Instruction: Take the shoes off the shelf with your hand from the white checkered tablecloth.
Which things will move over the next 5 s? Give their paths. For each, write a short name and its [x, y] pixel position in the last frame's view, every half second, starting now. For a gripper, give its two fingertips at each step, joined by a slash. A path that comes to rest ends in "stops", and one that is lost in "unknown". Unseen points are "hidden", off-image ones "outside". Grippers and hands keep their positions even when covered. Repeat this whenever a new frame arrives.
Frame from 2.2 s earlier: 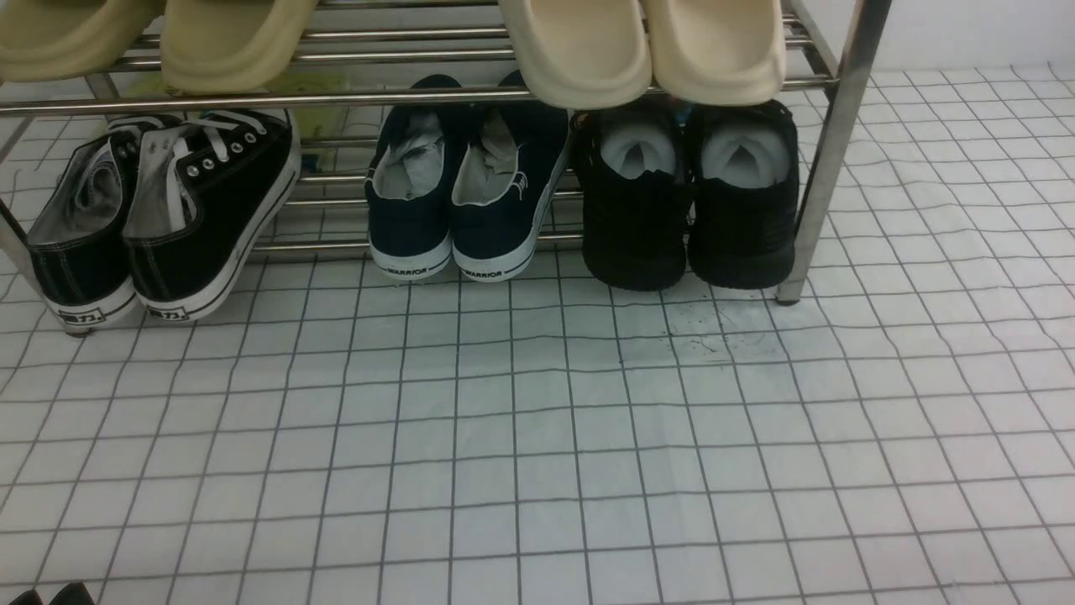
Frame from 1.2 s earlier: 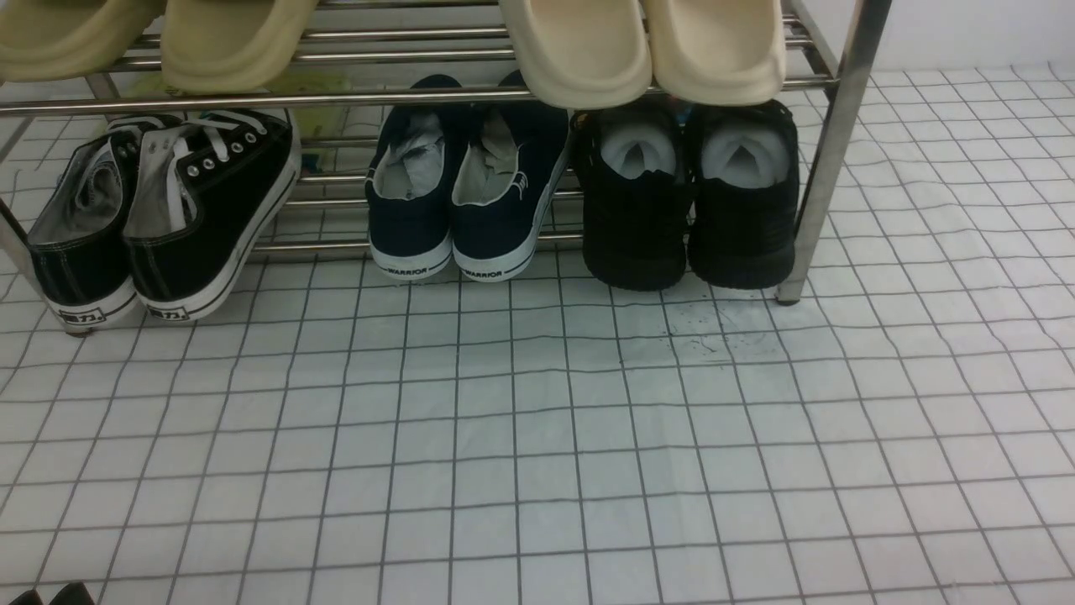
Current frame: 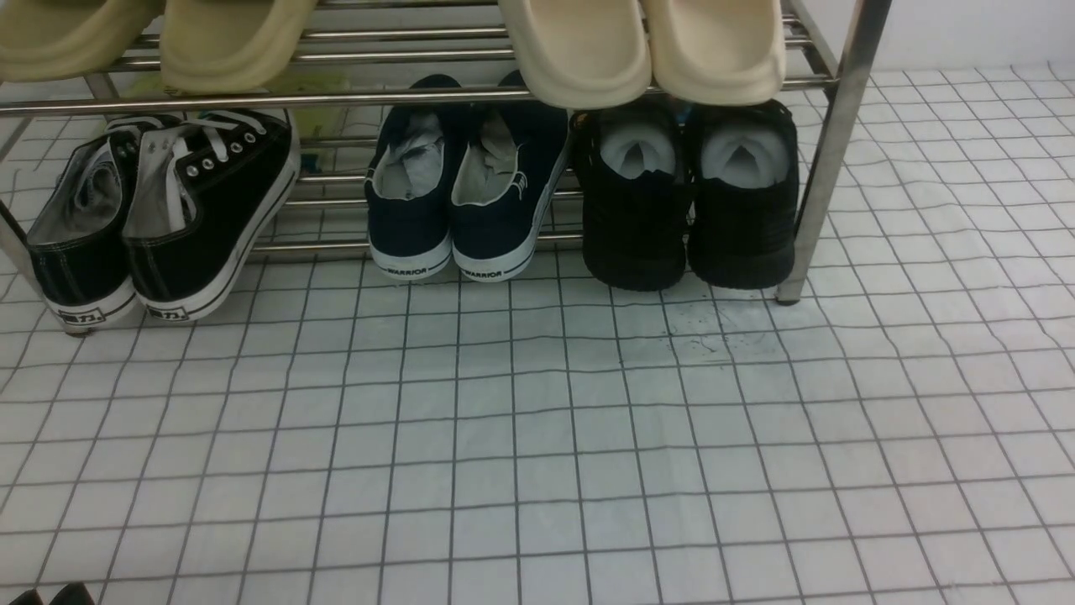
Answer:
robot's right gripper: outside [811, 377]/[814, 377] [628, 230]/[655, 213] [583, 207]/[641, 160] [586, 227]/[628, 188] [626, 235]/[627, 235] [628, 236]/[629, 236] [625, 219]/[633, 212] [588, 229]/[646, 168] [593, 231]/[636, 182] [587, 239]/[630, 187]

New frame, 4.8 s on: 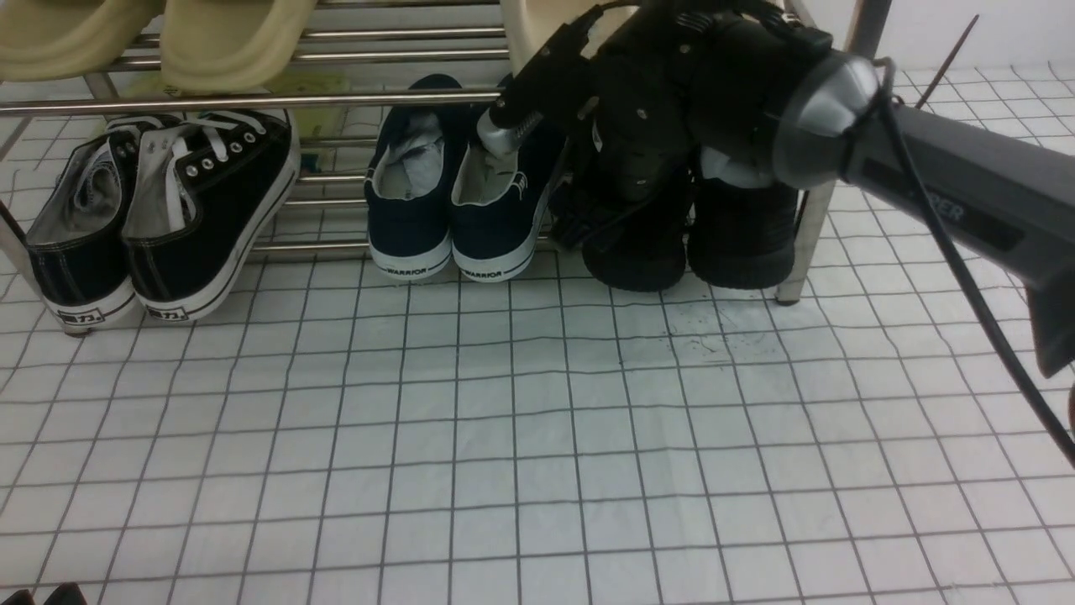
black knit sneaker: [633, 185] [636, 187] [639, 188] [641, 190] [638, 188] [635, 187] [635, 199] [658, 241] [703, 285] [702, 300] [644, 406]
robot's right gripper: [588, 231]/[631, 180] [591, 237]/[630, 190] [616, 222]/[619, 219] [638, 216]/[641, 213] [645, 217]/[648, 214] [603, 206]/[606, 204] [609, 243]/[613, 240] [635, 237]/[640, 234] [653, 355]/[658, 351] [681, 309]/[686, 304] [605, 417]/[664, 374]

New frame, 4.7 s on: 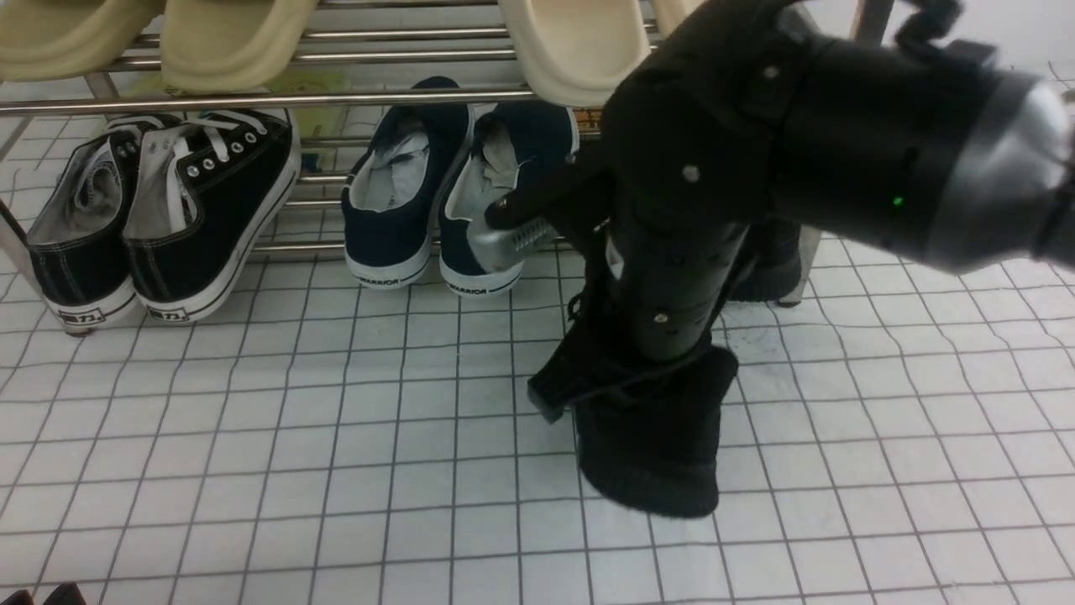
black knit sneaker: [652, 365] [639, 433] [633, 460] stops
black knit sneaker: [744, 197] [744, 197] [744, 197] [744, 197] [744, 228] [755, 318] [771, 420] [771, 434] stops
robot's right gripper: [624, 387]/[638, 377] [670, 335]/[735, 292] [696, 226]/[755, 181] [689, 240]/[743, 185] [734, 263]/[740, 256] [736, 376]/[739, 374] [774, 507]/[777, 504] [756, 520]/[798, 491] [895, 397]/[937, 366] outside [1063, 448]/[1064, 447]

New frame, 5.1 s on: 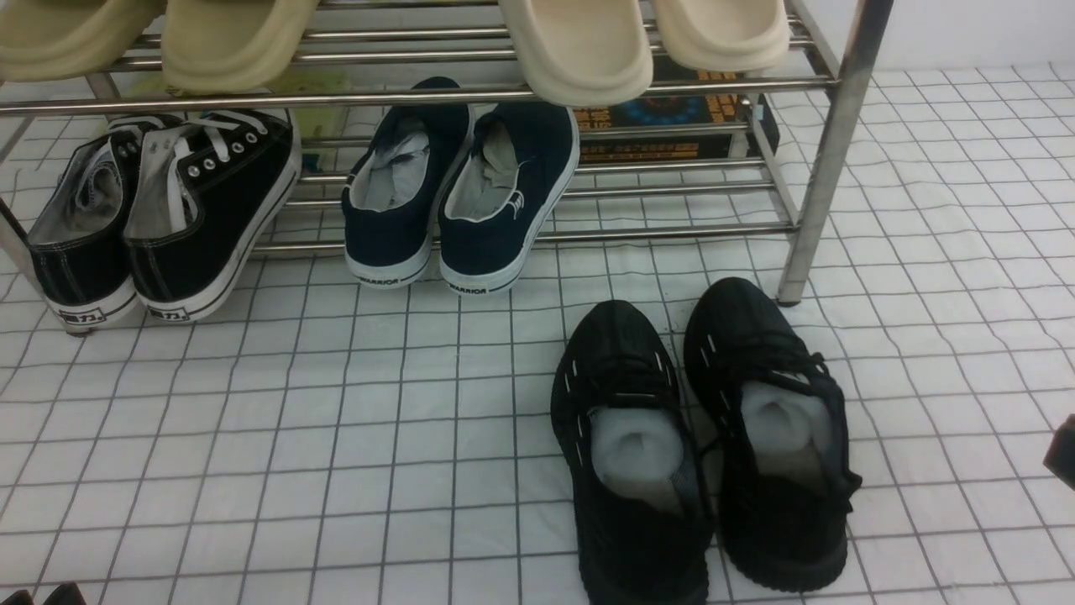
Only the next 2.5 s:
robot's right gripper: [1062, 448]/[1063, 447] outside outside outside stops

